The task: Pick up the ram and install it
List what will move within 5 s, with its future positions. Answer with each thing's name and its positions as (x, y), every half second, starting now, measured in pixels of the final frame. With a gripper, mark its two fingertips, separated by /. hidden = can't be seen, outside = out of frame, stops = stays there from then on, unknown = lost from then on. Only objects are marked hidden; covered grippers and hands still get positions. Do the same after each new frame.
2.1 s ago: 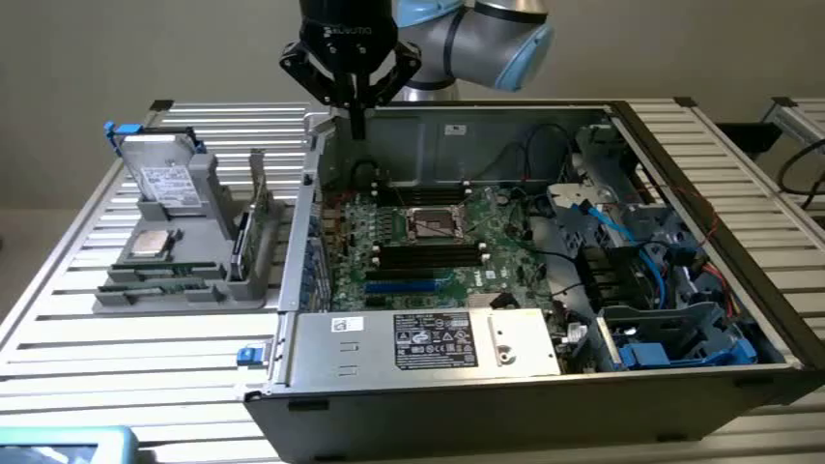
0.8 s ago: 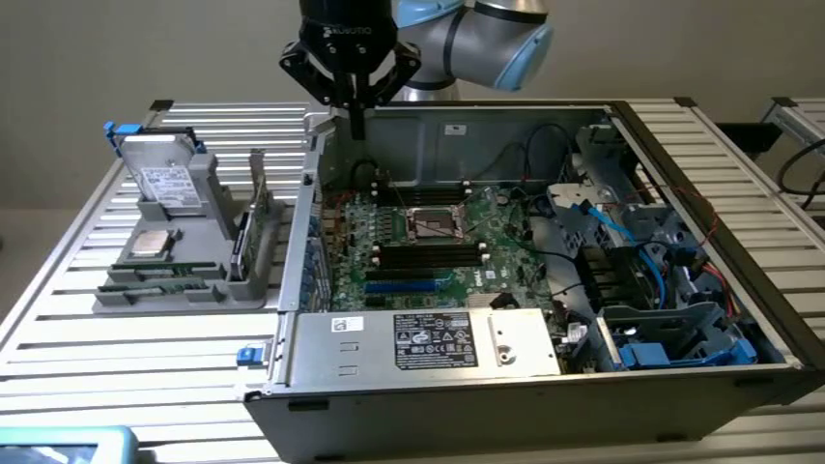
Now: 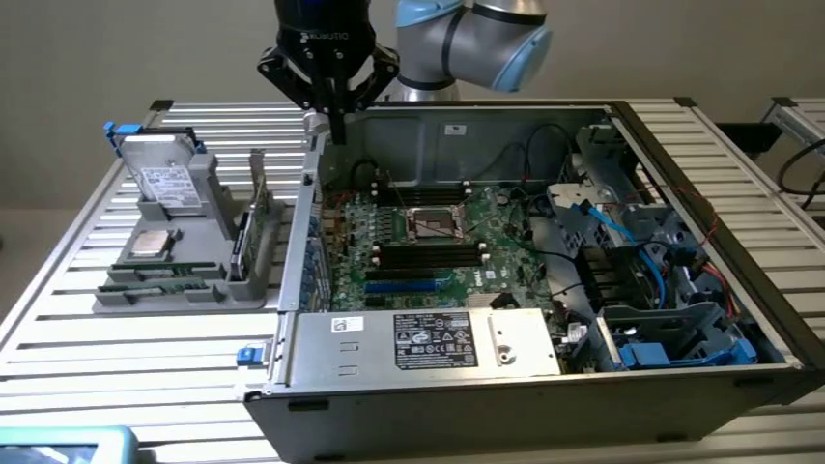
gripper: (342, 138)/(341, 138) (322, 143)/(322, 143) (300, 145)/(300, 145) (279, 149)/(278, 149) (259, 157)/(259, 157) (239, 165)/(238, 165) (218, 171)/(217, 171) (196, 176)/(196, 176) (178, 181)/(177, 181) (163, 187)/(162, 187) (149, 192)/(149, 192)

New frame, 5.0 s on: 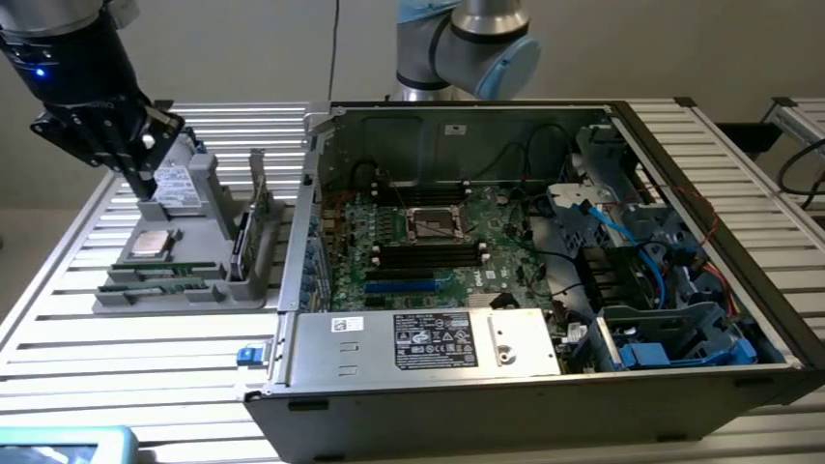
gripper: (149, 192)/(149, 192) (142, 194)/(141, 194) (137, 196)/(137, 196) stops

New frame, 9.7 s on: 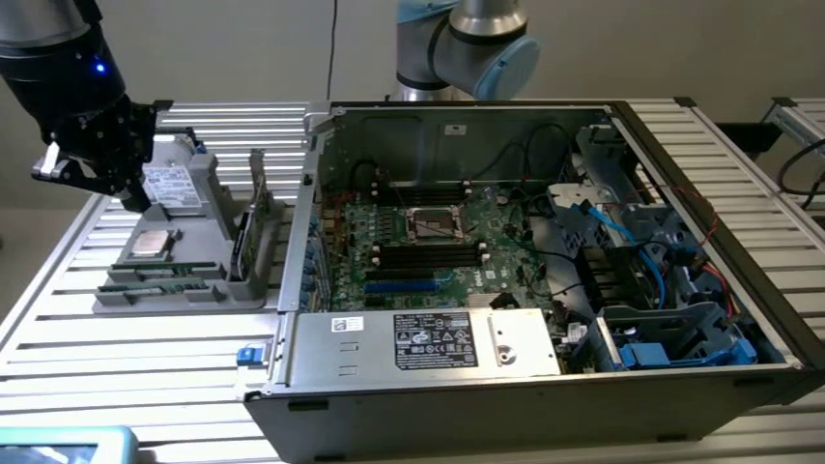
gripper: (139, 208)/(139, 208) (140, 209)/(139, 209) (141, 210)/(140, 210) (144, 211)/(143, 211) (141, 211)/(141, 211) (140, 209)/(137, 214) (141, 207)/(131, 224) (140, 211)/(129, 232) (143, 216)/(132, 237) (146, 222)/(136, 243) (149, 228)/(140, 248)

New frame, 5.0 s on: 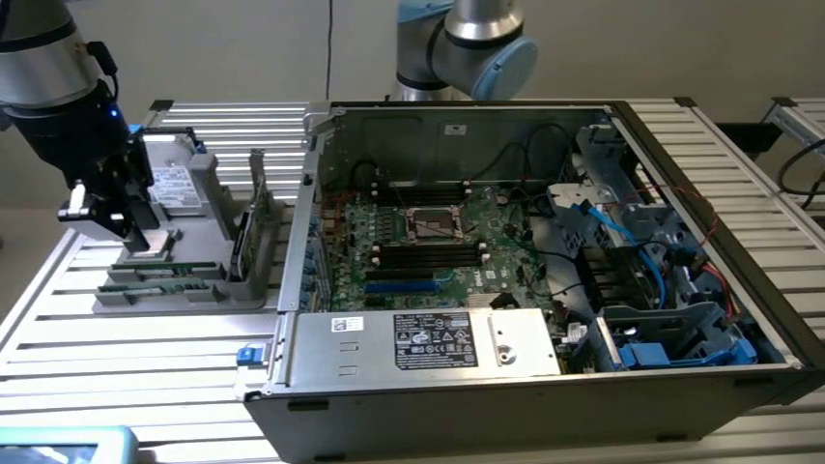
gripper: (149, 228)/(140, 248) (152, 234)/(143, 254) (155, 240)/(146, 261) (157, 248)/(149, 269) (162, 254)/(153, 275) (164, 259)/(156, 280) (166, 263)/(159, 284) (168, 264)/(160, 285) stops

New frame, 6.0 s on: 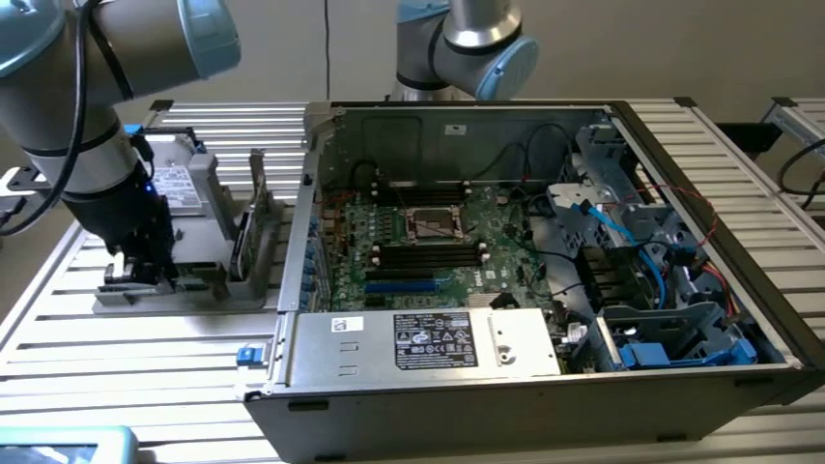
green RAM stick: (153, 290) (146, 281) (139, 272) (132, 263) (127, 254) (123, 244) (122, 233) (124, 221) (125, 209) (127, 197) (128, 189)
gripper: (170, 275)/(165, 291) (164, 277)/(163, 278) (156, 266)/(156, 268) (147, 257)/(147, 258) (140, 247)/(139, 249) (137, 238)/(136, 239) (137, 227)/(137, 228) (140, 215)/(139, 216) (141, 201)/(140, 203) (142, 186)/(141, 188) (155, 180)/(154, 181)

